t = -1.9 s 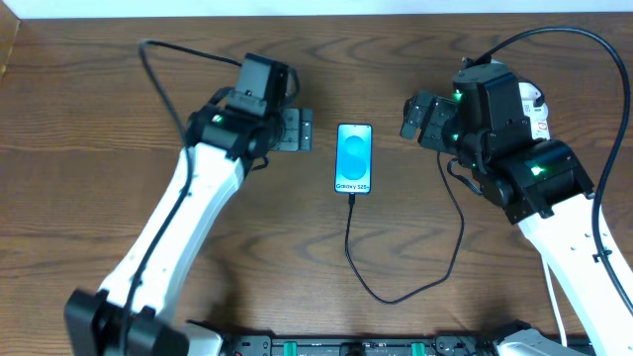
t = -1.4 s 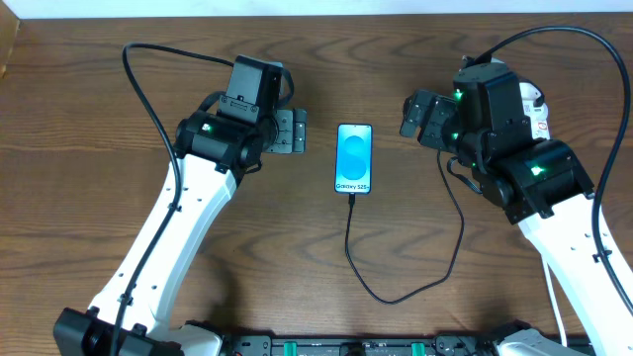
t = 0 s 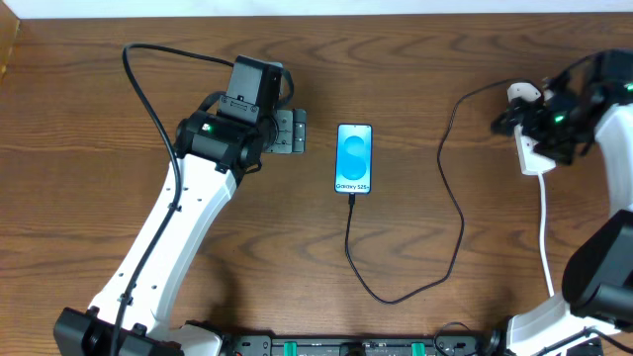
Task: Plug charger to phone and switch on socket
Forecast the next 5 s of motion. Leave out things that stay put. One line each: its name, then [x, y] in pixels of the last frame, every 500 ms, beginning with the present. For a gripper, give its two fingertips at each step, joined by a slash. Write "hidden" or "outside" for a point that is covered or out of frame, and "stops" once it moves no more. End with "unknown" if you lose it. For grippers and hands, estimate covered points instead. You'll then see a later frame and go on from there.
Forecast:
robot's right gripper: [496, 125]/[535, 147] [544, 108]/[586, 124] [520, 111]/[555, 122] [516, 112]/[551, 122] [513, 115]/[547, 125] [510, 113]/[544, 122] [509, 111]/[543, 122] [509, 111]/[542, 122] [509, 113]/[539, 126] [510, 110]/[542, 128] [532, 121]/[570, 147]

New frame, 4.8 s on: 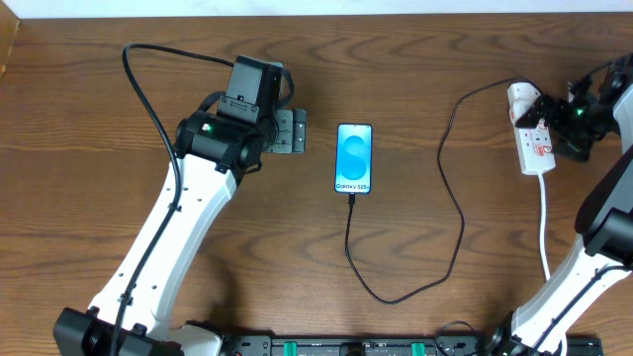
robot's left gripper: [253, 120]/[300, 124] [253, 120]/[300, 124] [253, 120]/[300, 124] [253, 120]/[300, 124] [253, 120]/[300, 124] [252, 124]/[298, 128] [245, 132]/[292, 136] [234, 146]/[281, 151] [194, 173]/[241, 173] [176, 192]/[222, 188] [176, 204]/[220, 197]
robot's right gripper: [520, 124]/[554, 148] [562, 98]/[607, 126] [570, 92]/[618, 121] stops

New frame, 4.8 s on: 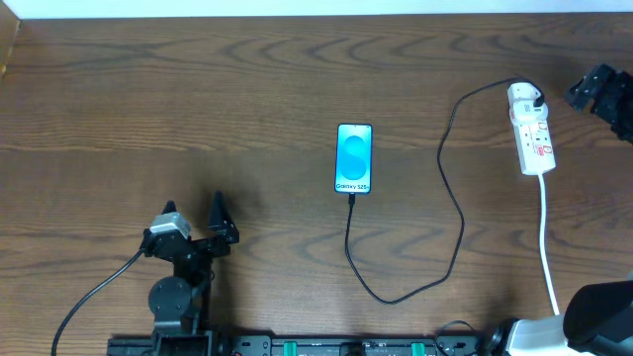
robot's right gripper: [570, 92]/[618, 121] [570, 92]/[618, 121] [570, 92]/[618, 121] [570, 92]/[618, 121] [570, 92]/[618, 121] [572, 92]/[620, 121] [539, 75]/[589, 95] [494, 105]/[545, 111] [485, 164]/[537, 168] [478, 187]/[529, 192] [489, 194]/[542, 203]

